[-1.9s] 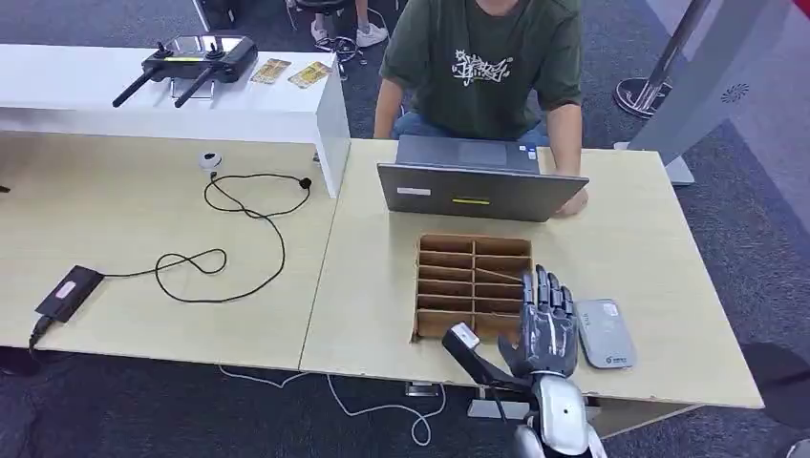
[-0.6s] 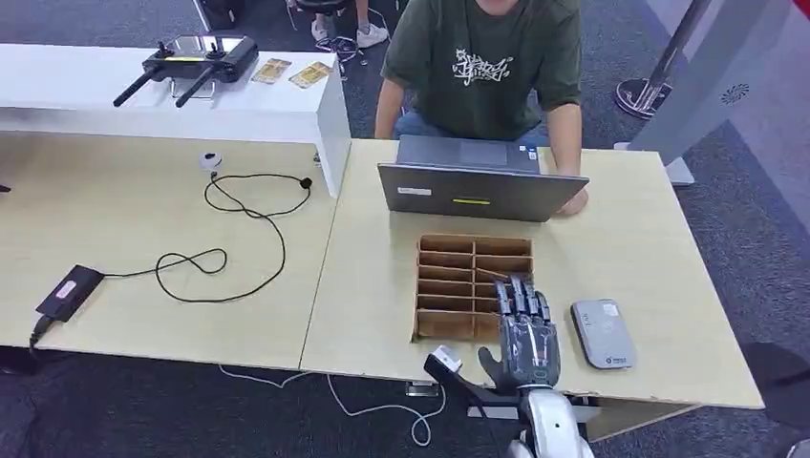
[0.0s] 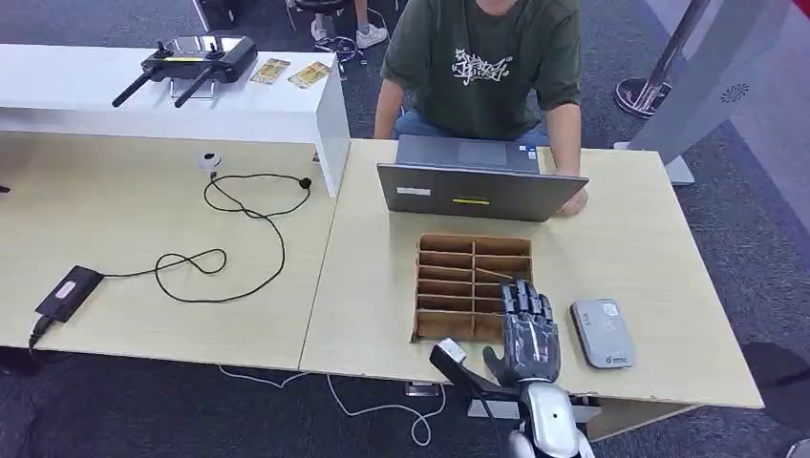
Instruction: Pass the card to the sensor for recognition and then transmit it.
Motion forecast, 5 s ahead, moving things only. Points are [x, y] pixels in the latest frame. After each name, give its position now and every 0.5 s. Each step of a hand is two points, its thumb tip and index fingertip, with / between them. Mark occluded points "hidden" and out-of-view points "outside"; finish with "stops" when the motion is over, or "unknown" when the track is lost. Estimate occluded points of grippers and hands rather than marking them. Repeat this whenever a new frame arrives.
robot hand: [487, 350]/[506, 287] [492, 346]/[512, 280] [498, 341]/[518, 273] [497, 345]/[515, 279] [497, 345]/[516, 281] [499, 345]/[519, 280] [501, 345]/[521, 280] [501, 346]/[519, 282] [500, 347]/[516, 283] [511, 325]/[515, 298] [511, 320]/[515, 303]

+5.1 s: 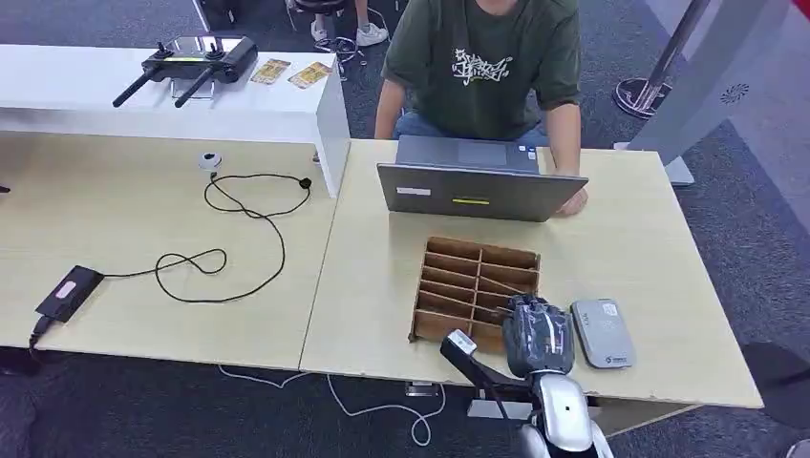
yellow card: [511, 311] [521, 303] [530, 296] [572, 292] [621, 305] [661, 320] [693, 336] [722, 350] [736, 355] [715, 330] [686, 283]
wooden slotted organizer: [476, 296] [479, 287] [481, 280] stops
robot hand: [510, 320]/[515, 304] [520, 311]/[526, 297] [529, 305]/[537, 291] [571, 301]/[582, 292] [619, 312]/[634, 302] [659, 329]/[678, 323] [693, 346]/[712, 340] [723, 359]/[742, 353] [737, 364]/[756, 358] [713, 338]/[730, 331] [683, 290]/[697, 282]
human hand: [554, 205]/[559, 214] [554, 205]/[559, 214] [554, 205]/[559, 214] [554, 205]/[559, 214] [554, 205]/[559, 214] [553, 204]/[558, 213] [553, 204]/[558, 212] [553, 204]/[558, 211] [553, 204]/[558, 211] [555, 204]/[560, 211] [562, 183]/[570, 192]

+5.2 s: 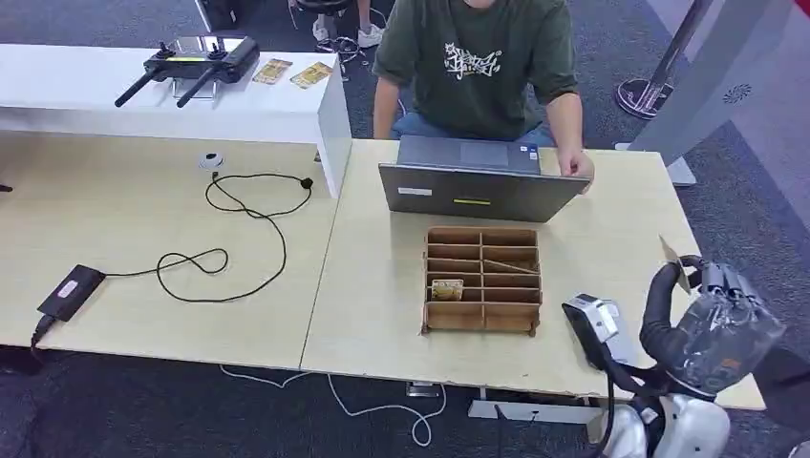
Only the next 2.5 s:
yellow card: [675, 264] [611, 195] [537, 130] [513, 126] [508, 126] [497, 105]
robot hand: [672, 271]/[685, 262] [606, 201]/[619, 189] [533, 138]/[544, 121] [513, 134]/[520, 118] [509, 134]/[516, 118] [497, 148]/[525, 73]
human hand: [564, 173]/[575, 182] [562, 108]/[561, 118] [535, 125]/[551, 137] [523, 123]/[535, 134] [519, 124]/[530, 132] [510, 108]/[504, 134]

